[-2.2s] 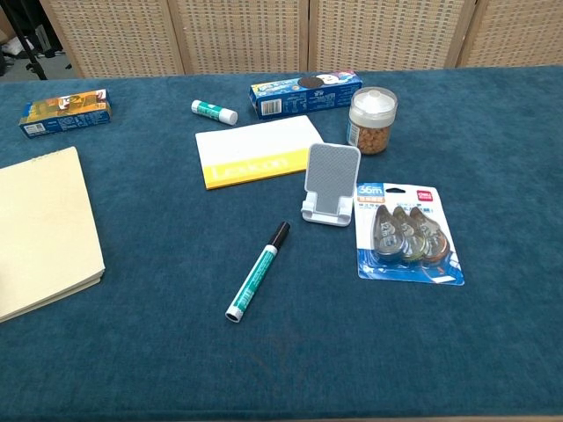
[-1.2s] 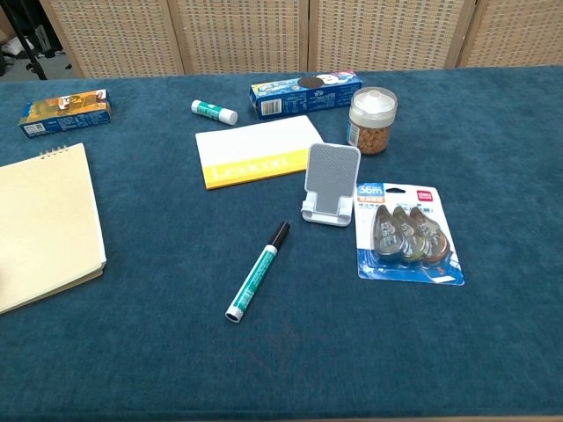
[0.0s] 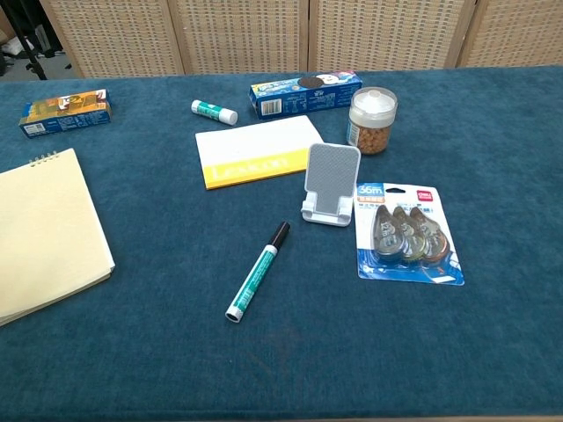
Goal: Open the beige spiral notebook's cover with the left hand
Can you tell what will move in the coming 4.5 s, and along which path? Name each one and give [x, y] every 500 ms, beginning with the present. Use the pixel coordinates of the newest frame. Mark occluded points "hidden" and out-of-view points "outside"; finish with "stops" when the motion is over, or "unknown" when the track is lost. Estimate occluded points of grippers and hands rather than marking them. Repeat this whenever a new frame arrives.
beige spiral notebook: [43, 236] [44, 271] [44, 286] [43, 266] [40, 255] [37, 261] [37, 266] [41, 271] stops

